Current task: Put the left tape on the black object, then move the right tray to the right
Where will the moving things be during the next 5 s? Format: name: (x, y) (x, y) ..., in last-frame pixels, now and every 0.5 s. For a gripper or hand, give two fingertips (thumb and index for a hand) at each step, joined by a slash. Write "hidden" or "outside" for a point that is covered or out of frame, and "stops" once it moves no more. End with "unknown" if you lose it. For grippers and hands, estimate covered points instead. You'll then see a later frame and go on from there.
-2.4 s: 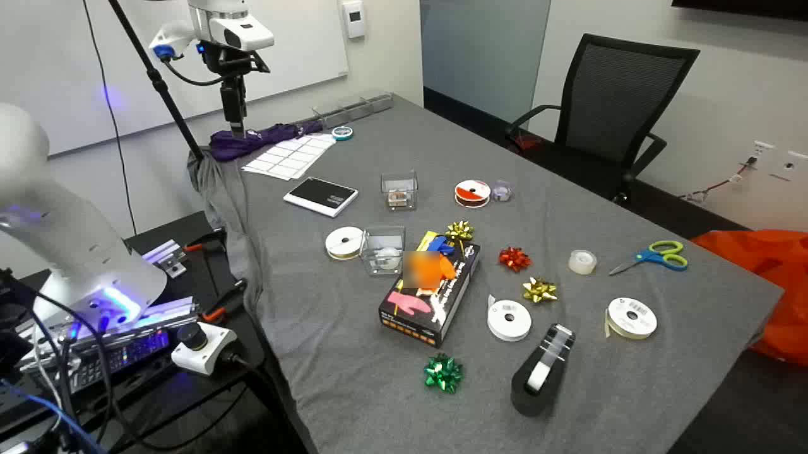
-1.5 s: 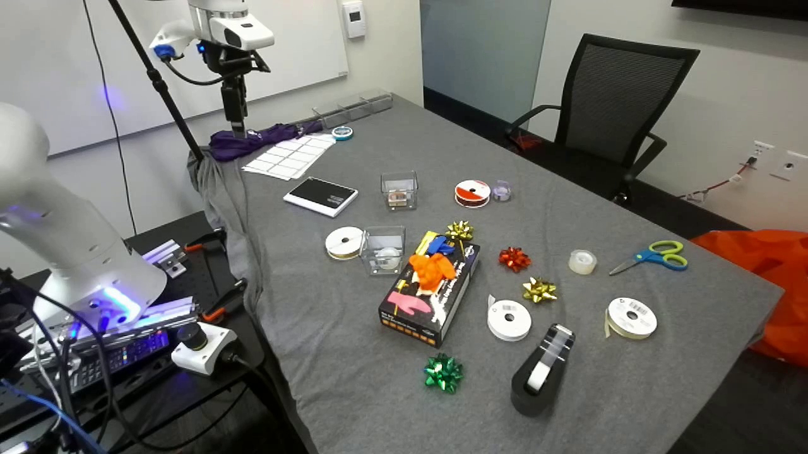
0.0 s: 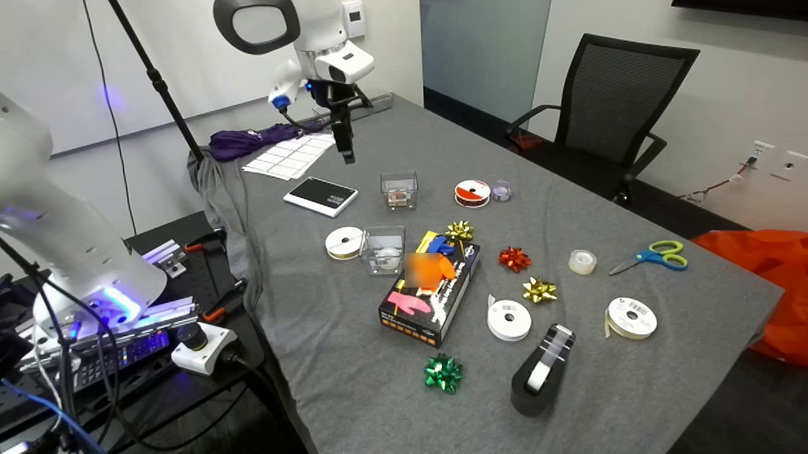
clear plastic container with tape: (384, 251) (384, 251) (384, 251) (384, 251) (384, 251) (384, 251) (384, 253) (382, 255) (372, 245) (354, 225) (328, 198)
cream ribbon spool: (345, 243) (345, 243) (345, 243) (345, 243) (345, 243) (345, 243) (345, 243) (344, 243) (339, 242) (332, 239) (328, 237)
gripper: (352, 161)/(349, 138) (353, 163)/(351, 140) (363, 182)/(361, 158) (377, 209)/(376, 185) (386, 223)/(387, 199) (395, 237)/(396, 214) (399, 247)/(399, 234) (402, 240)/(402, 239) (398, 231)/(398, 230) (372, 212)/(372, 211) (348, 182)/(349, 181)

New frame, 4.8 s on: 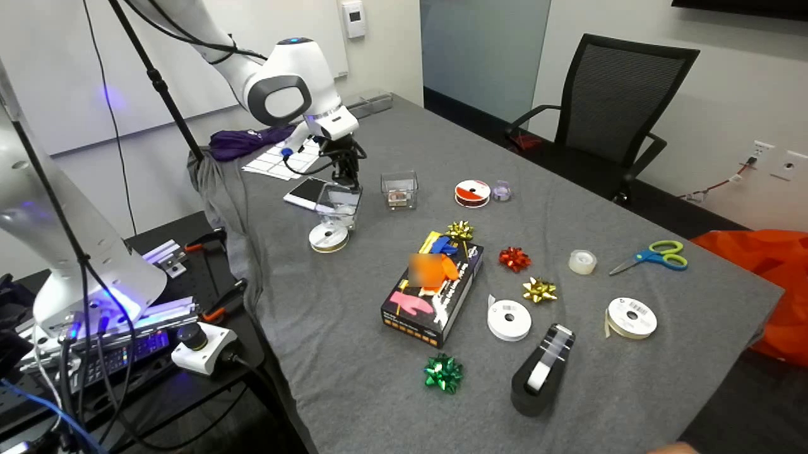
clear plastic container with tape: (337, 207) (318, 191) (313, 185) (315, 185) (319, 188) stops
human hand: outside (625, 390)/(584, 390) (610, 372)/(579, 380) outside outside outside outside outside outside outside outside
gripper: (357, 192)/(358, 191) (337, 175)/(337, 174) (328, 169)/(329, 168) (335, 173)/(336, 172) (338, 179)/(346, 169) (360, 174)/(371, 152) (356, 183)/(363, 161) (346, 214)/(348, 192) (347, 227)/(348, 205) stops

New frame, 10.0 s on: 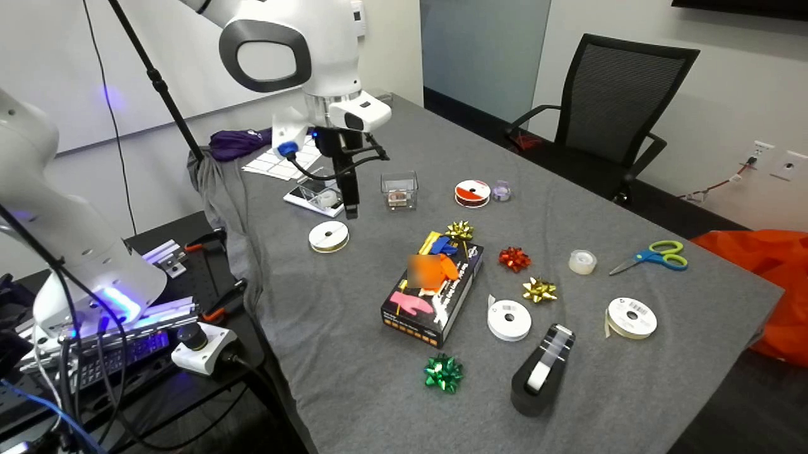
black box of gloves: (433, 289) (433, 289) (433, 289) (433, 289) (433, 289) (433, 289) (433, 289) (433, 289) (439, 290) (447, 292) (454, 293)
gripper: (354, 216)/(346, 192) (368, 219)/(355, 197) (375, 222)/(366, 194) (401, 223)/(397, 194) (414, 238)/(414, 211) (410, 241)/(411, 213) (405, 252)/(414, 224) (396, 270)/(412, 245) (397, 271)/(405, 259) (409, 271)/(409, 271) (442, 261)/(442, 261)

